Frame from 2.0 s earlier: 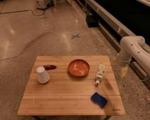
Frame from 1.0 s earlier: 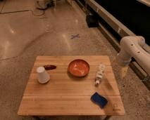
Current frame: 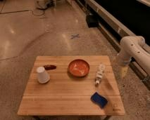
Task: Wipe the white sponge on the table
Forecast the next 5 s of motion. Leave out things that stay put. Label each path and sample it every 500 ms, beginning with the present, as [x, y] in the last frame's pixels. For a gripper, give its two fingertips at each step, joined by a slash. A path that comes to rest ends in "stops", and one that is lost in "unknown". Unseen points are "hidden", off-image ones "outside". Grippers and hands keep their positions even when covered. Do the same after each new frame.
blue and white sponge: [99, 100] [99, 100] [99, 100] [99, 100] [99, 100] [99, 100] [99, 100] [99, 100] [99, 100] [103, 100] [102, 98]
robot's right gripper: [120, 76]/[110, 64] [120, 76]/[110, 64] [118, 85]/[110, 71] [114, 94]/[107, 78] [111, 102]/[106, 85] [106, 105]/[102, 88] [101, 105]/[98, 89] [99, 103]/[98, 91] [99, 98]/[99, 96] [103, 97]/[102, 95] [104, 93]/[104, 92]

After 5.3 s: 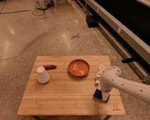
blue and white sponge: [101, 96] [97, 98] [98, 100] [103, 103] [104, 99] [97, 95] [90, 95] [93, 99] [98, 101] [100, 97] [95, 93]
robot's right gripper: [101, 91]/[101, 90] [95, 92]/[95, 91] [96, 96]/[95, 95] [103, 98]/[103, 97] [104, 94]/[104, 93] [96, 89]/[96, 88] [89, 91]/[89, 90] [89, 96]/[89, 95] [99, 97]/[98, 96] [100, 92]/[100, 91] [95, 88]/[94, 87]

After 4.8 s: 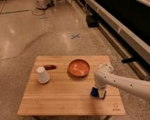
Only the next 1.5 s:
blue and white sponge: [98, 93] [90, 93] [87, 96] [95, 100]
robot's right gripper: [97, 89]/[97, 88] [89, 88]/[89, 87] [86, 92]/[85, 91] [95, 99]/[93, 94]

